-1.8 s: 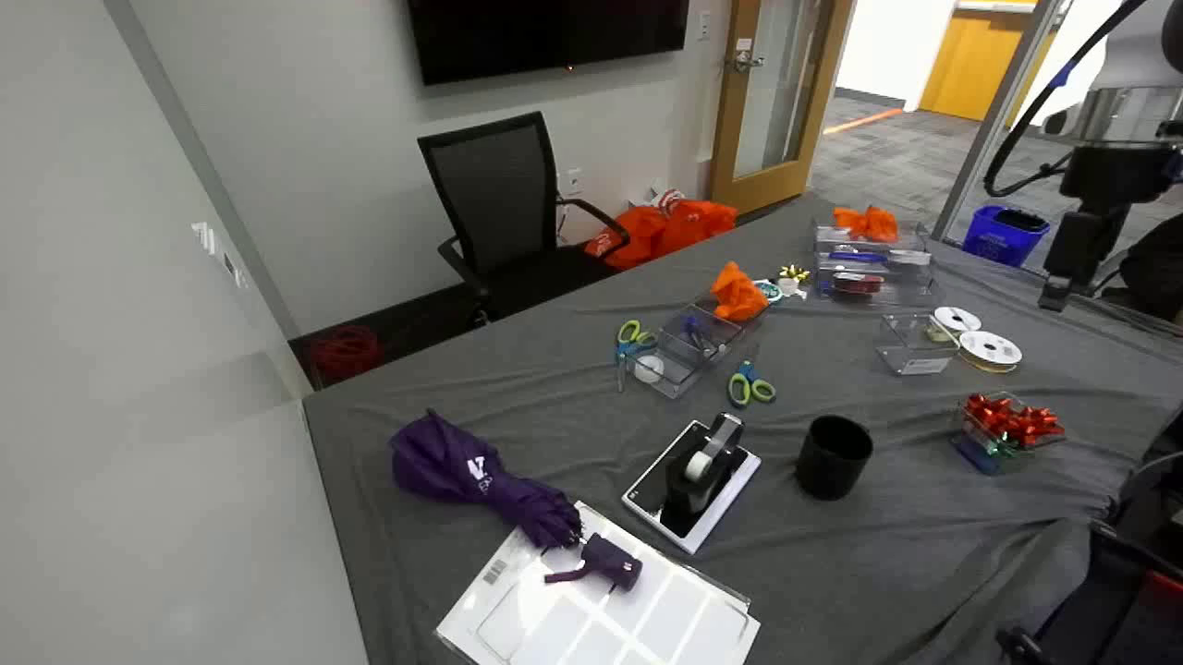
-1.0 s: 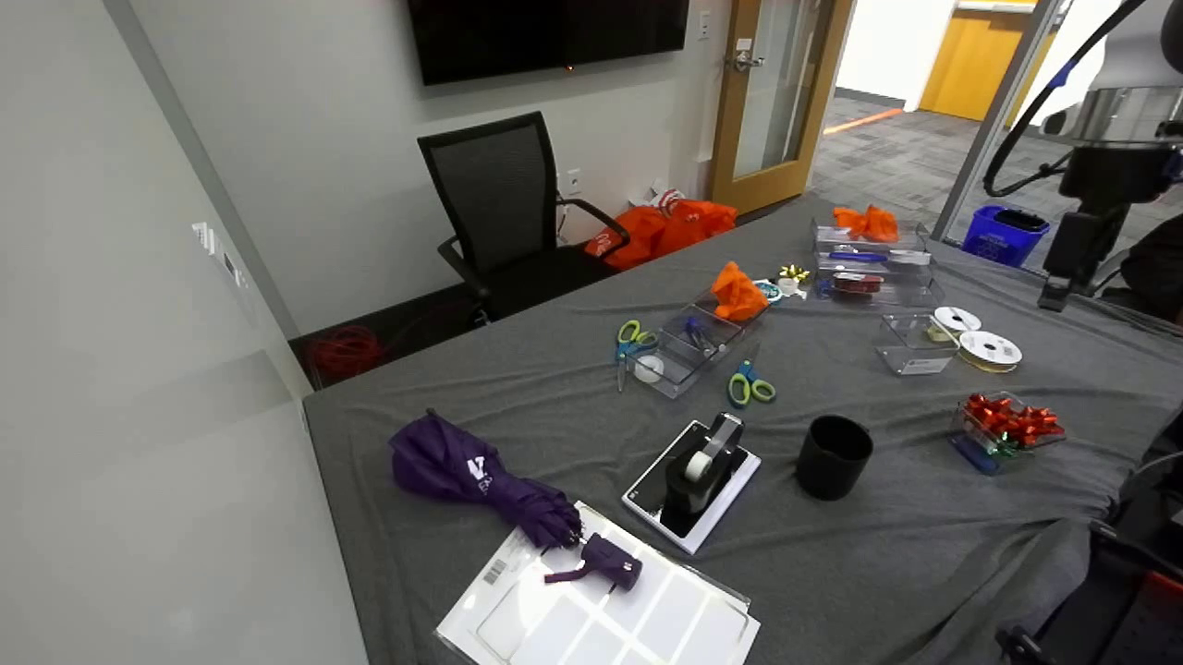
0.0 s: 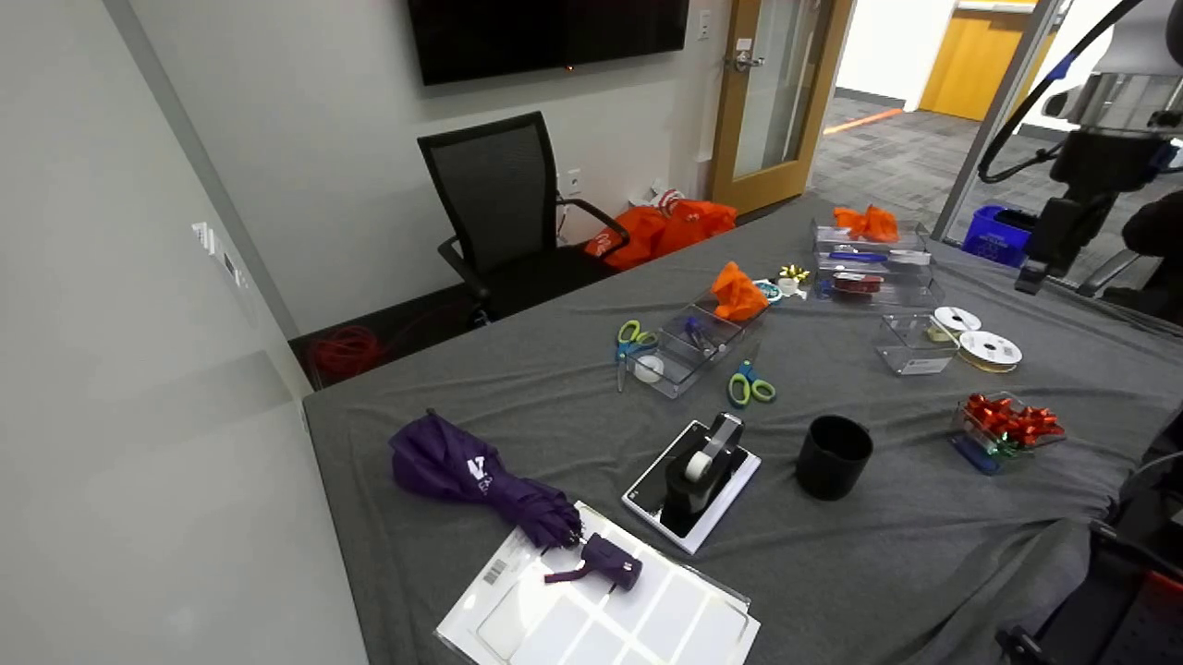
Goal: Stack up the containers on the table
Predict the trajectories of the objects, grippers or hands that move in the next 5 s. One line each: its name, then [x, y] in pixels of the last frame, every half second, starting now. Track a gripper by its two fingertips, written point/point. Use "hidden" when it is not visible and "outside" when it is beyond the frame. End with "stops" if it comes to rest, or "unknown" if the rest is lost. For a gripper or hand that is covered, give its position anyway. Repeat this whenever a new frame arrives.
clear container with gift bows: [1006, 432] [1006, 432] [1006, 432] [1006, 432] [1006, 432] [1006, 432] [1006, 432] [1006, 432] [1005, 433] [995, 428] [972, 399]
gripper: [1051, 271]/[1027, 287] [1046, 273]/[1020, 290] [1028, 315]/[992, 334] [1051, 312]/[1015, 338] [1058, 336]/[1023, 363] [1051, 371]/[1014, 391] [1044, 376]/[1007, 394] [1033, 382]/[997, 401] [1012, 397]/[994, 408] [996, 400]/[993, 401] [975, 377]/[974, 378]

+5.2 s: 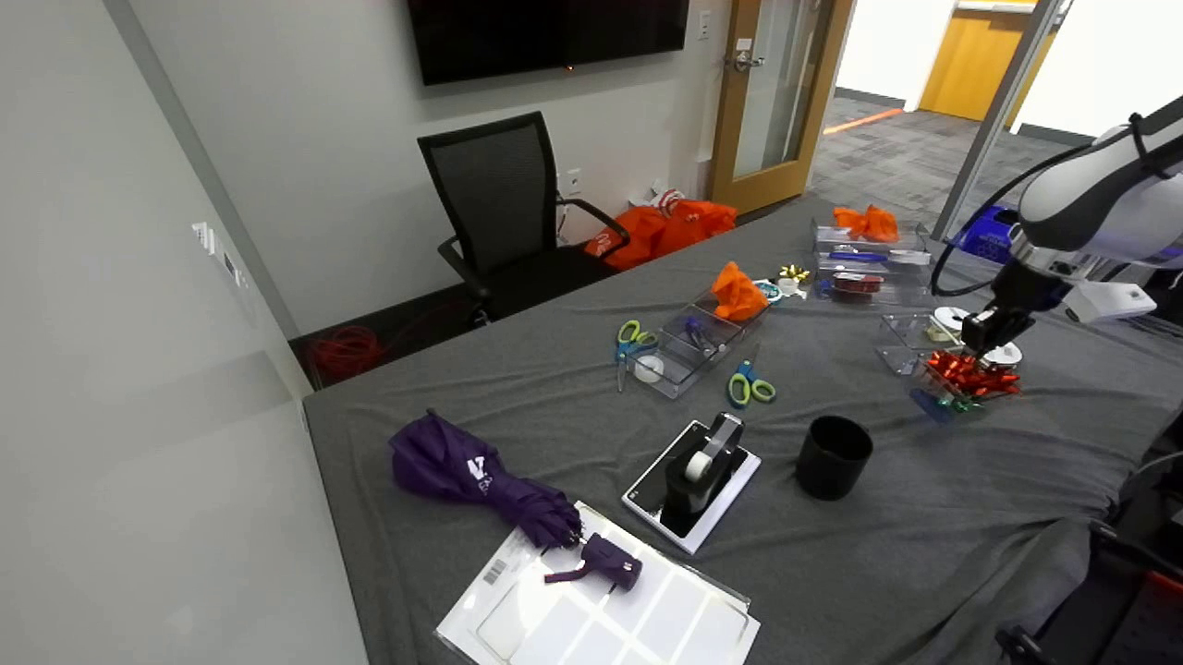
clear container with gift bows: [963, 384] [930, 327] [925, 319] [925, 314] [926, 310] [924, 317] [932, 314] [941, 311] [937, 308] [947, 307] [949, 308]
gripper: [966, 364]/[965, 365] [946, 316]/[944, 315] [943, 303]/[941, 303] [948, 295]/[945, 295] [949, 289]/[947, 289] [932, 302]/[930, 302] [942, 298]/[941, 298] [949, 297]/[947, 297] [943, 295]/[942, 295] [954, 291]/[952, 291] [960, 291]/[959, 291]

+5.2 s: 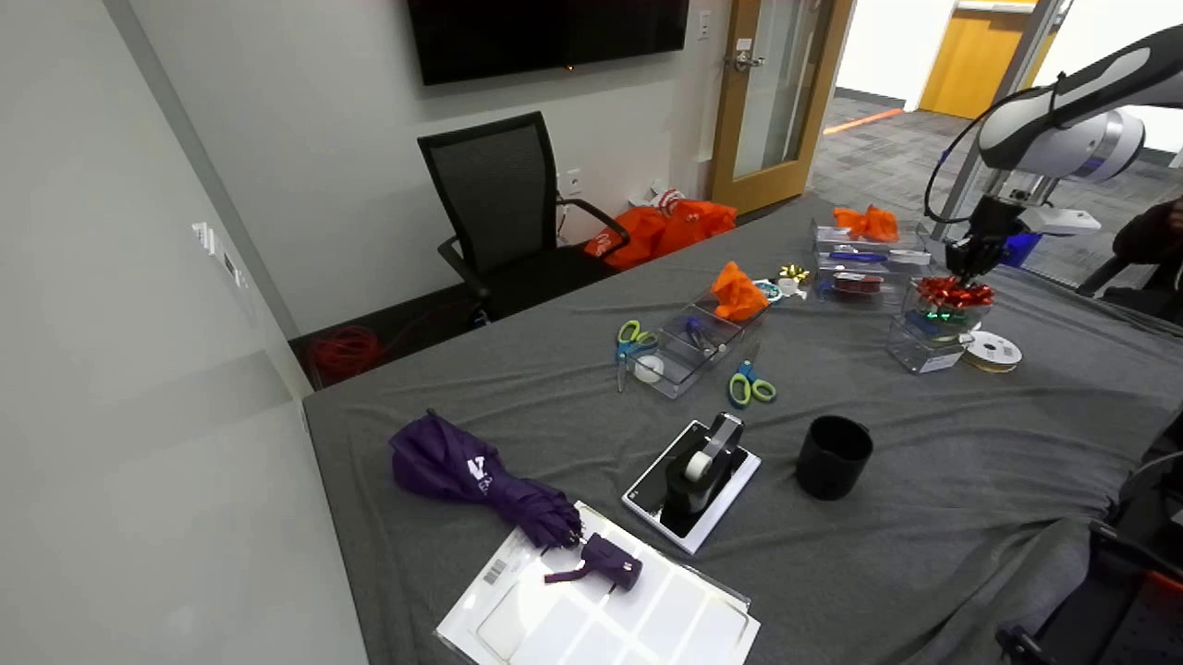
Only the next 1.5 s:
clear container with gift bows: [946, 308] [930, 323] stops
gripper: [955, 293]/[953, 293] [939, 306]/[937, 306] [943, 308]/[928, 309] [962, 283]/[928, 286]

